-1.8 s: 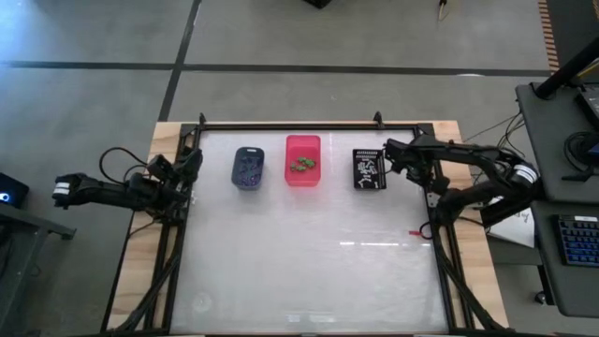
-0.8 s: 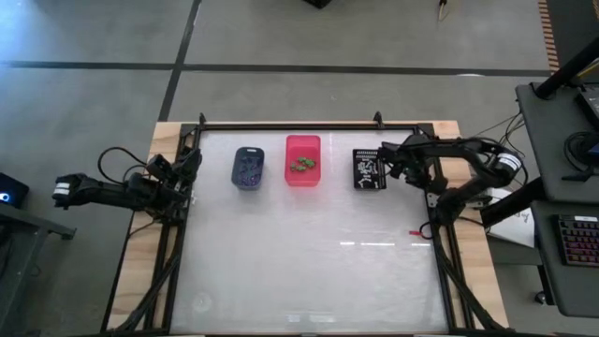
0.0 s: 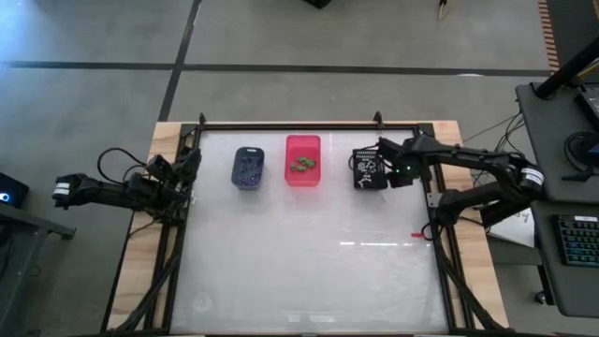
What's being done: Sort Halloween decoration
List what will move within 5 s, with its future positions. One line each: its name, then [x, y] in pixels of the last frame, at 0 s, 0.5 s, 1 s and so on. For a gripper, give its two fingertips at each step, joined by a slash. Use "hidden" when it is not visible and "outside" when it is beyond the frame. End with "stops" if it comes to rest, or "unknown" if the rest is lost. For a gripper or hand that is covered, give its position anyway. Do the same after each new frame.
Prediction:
robot's right gripper: [395, 187]/[395, 187] [385, 198]/[386, 197] [365, 200]/[372, 199] [357, 207]/[363, 204] [357, 204]/[357, 204] [367, 207]/[368, 205] [361, 204]/[362, 199] [360, 209]/[360, 203] [361, 211]/[361, 208] [341, 210]/[341, 209] [369, 163]/[369, 163]

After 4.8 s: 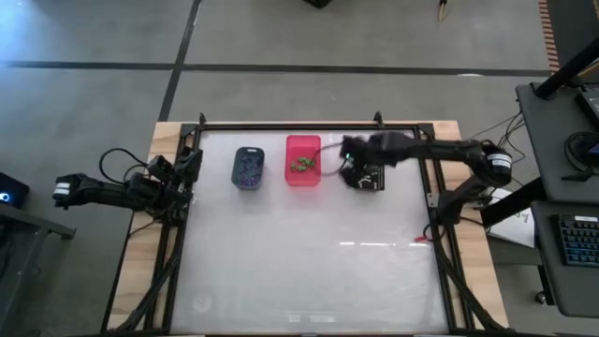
robot's left gripper: [203, 152]/[203, 152] [203, 152]/[203, 152] [228, 187]/[228, 187] [239, 189]/[239, 189] [224, 176]/[224, 176] [219, 175]/[219, 175] [215, 170]/[215, 170] [227, 173]/[227, 173] [198, 190]/[198, 190] [193, 196]/[193, 196] [193, 199]/[193, 199]
robot's right gripper: [356, 169]/[356, 169] [368, 164]/[371, 162] [353, 183]/[354, 178] [370, 186]/[371, 182] [382, 185]/[383, 181] [383, 185]/[384, 180] [376, 178]/[377, 174] [366, 179]/[366, 175] stops

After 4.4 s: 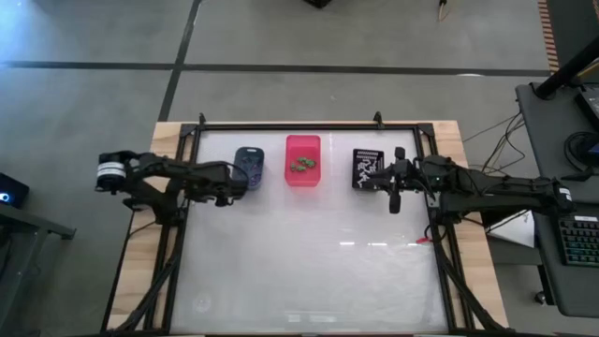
robot's left gripper: [191, 195]/[191, 195] [193, 199]/[193, 199] [191, 200]/[191, 200] [197, 198]/[197, 198] [199, 200]/[199, 200] [187, 185]/[187, 185] [188, 192]/[188, 192] [194, 190]/[194, 190] [192, 192]/[192, 192] [197, 196]/[197, 196] [204, 199]/[204, 199]

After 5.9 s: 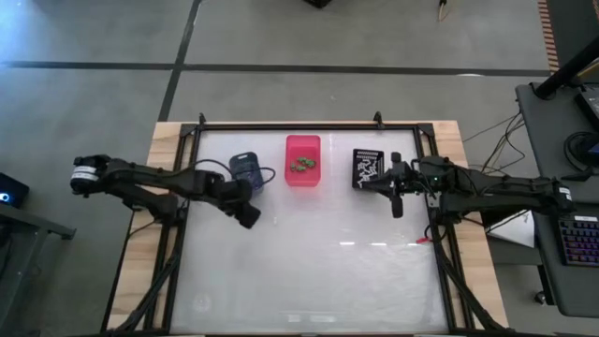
robot's left gripper: [246, 214]/[246, 214] [267, 202]/[267, 202] [261, 202]/[261, 202] [259, 202]/[259, 202] [258, 202]/[258, 202] [259, 203]/[259, 203] [259, 203]/[259, 203] [260, 203]/[260, 203] [261, 203]/[261, 203] [261, 203]/[261, 203] [241, 206]/[241, 206]
robot's right gripper: [366, 186]/[366, 183] [347, 196]/[348, 194] [340, 220]/[342, 218] [339, 224]/[342, 221] [342, 223]/[347, 218] [321, 221]/[321, 213] [318, 218]/[318, 211] [318, 216]/[318, 216] [339, 186]/[339, 186] [369, 166]/[372, 165] [363, 166]/[369, 162]

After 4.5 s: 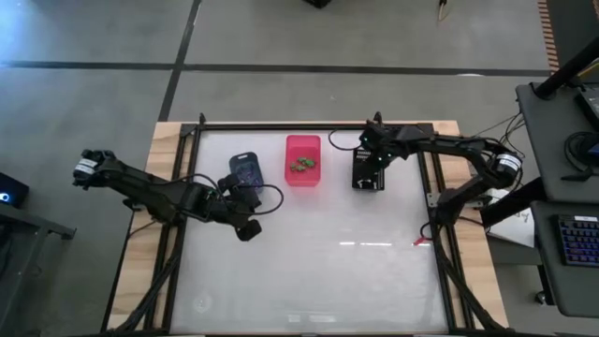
robot's left gripper: [261, 203]/[261, 203] [241, 206]/[241, 206] [205, 199]/[205, 199] [214, 207]/[214, 207] [220, 205]/[220, 205] [206, 203]/[206, 203] [206, 199]/[206, 199] [194, 199]/[194, 199] [198, 201]/[198, 201] stops
robot's right gripper: [369, 166]/[372, 165] [363, 166]/[369, 162] [351, 167]/[356, 162] [348, 182]/[352, 175] [347, 193]/[350, 185] [348, 194]/[350, 187] [350, 197]/[352, 188] [350, 197]/[352, 188] [350, 197]/[351, 188] [352, 197]/[353, 188] [355, 197]/[355, 188]

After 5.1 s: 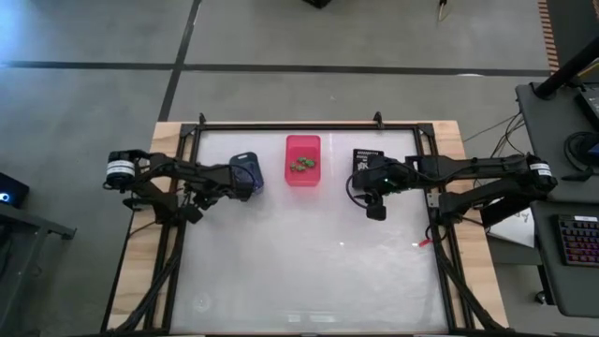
robot's left gripper: [200, 202]/[200, 201] [196, 203]/[199, 200] [196, 204]/[199, 201] [199, 204]/[200, 202] [201, 204]/[202, 202] [197, 201]/[199, 200] [197, 199]/[198, 198] [199, 197]/[199, 197] [204, 178]/[204, 178] [271, 145]/[271, 145] [355, 146]/[355, 146]
robot's right gripper: [355, 197]/[356, 188] [356, 197]/[356, 188] [358, 198]/[358, 189] [358, 199]/[359, 190] [358, 199]/[359, 190] [358, 199]/[359, 190] [358, 199]/[359, 190] [358, 199]/[359, 190] [359, 199]/[359, 190] [379, 199]/[380, 190] [395, 181]/[397, 173]

